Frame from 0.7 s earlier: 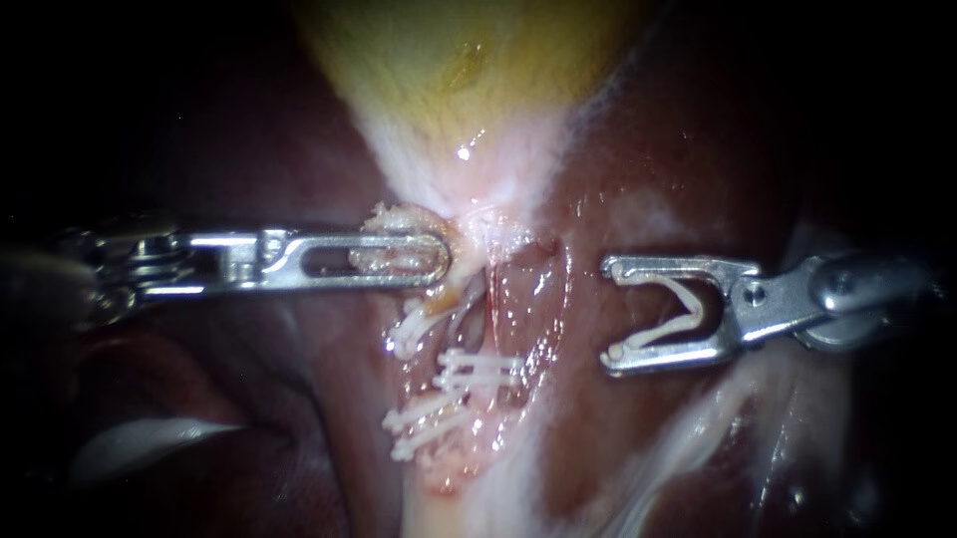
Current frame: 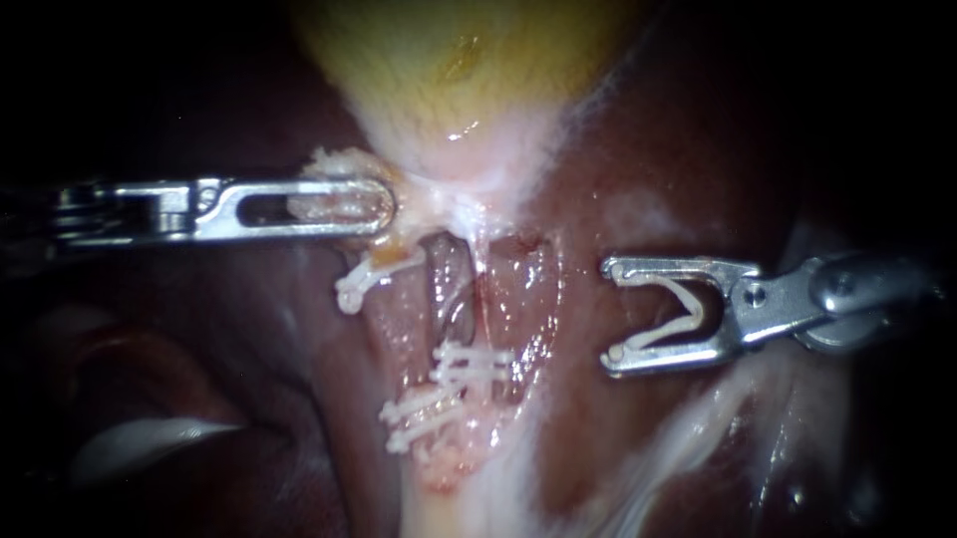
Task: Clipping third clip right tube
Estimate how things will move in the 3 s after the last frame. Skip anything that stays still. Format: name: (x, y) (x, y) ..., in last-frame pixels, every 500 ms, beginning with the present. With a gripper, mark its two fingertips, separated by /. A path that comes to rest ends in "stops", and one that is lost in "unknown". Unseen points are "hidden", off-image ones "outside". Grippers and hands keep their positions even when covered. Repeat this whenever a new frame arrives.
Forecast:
white surgical clip: (659, 315) (609, 304) (556, 293) (500, 289) (476, 293) stops
right gripper: (606, 267)/(604, 362) (562, 260)/(552, 345) (517, 254)/(498, 329) (466, 255)/(446, 317) (439, 262)/(425, 322) (423, 266)/(416, 325) (419, 265)/(414, 324)

